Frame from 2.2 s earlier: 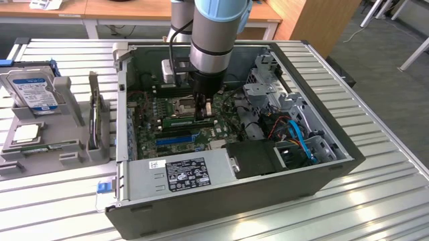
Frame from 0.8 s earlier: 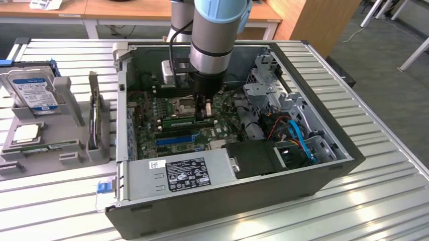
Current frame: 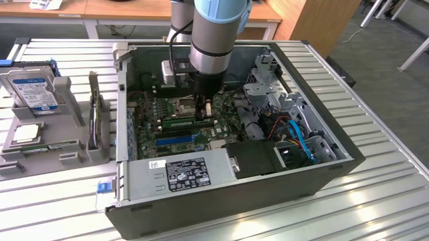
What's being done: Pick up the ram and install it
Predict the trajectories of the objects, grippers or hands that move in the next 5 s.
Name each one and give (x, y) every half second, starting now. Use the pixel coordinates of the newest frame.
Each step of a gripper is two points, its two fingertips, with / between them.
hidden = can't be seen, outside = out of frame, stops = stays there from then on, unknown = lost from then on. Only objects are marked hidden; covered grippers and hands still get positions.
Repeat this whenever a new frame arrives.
black robot gripper: (200, 121)/(199, 118) (200, 121)/(199, 117) (200, 120)/(199, 116) (200, 120)/(199, 115) (201, 117)/(199, 111) (202, 110)/(201, 105) (203, 105)/(202, 99) (204, 100)/(202, 95) (204, 99)/(203, 93) stops

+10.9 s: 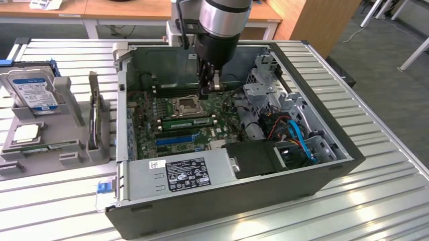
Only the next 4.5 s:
black robot gripper: (203, 100)/(202, 98) (203, 101)/(202, 99) (203, 102)/(202, 100) (205, 102)/(204, 100) (207, 102)/(206, 100) (210, 101)/(209, 99) (212, 101)/(212, 99) (216, 101)/(215, 98) stops

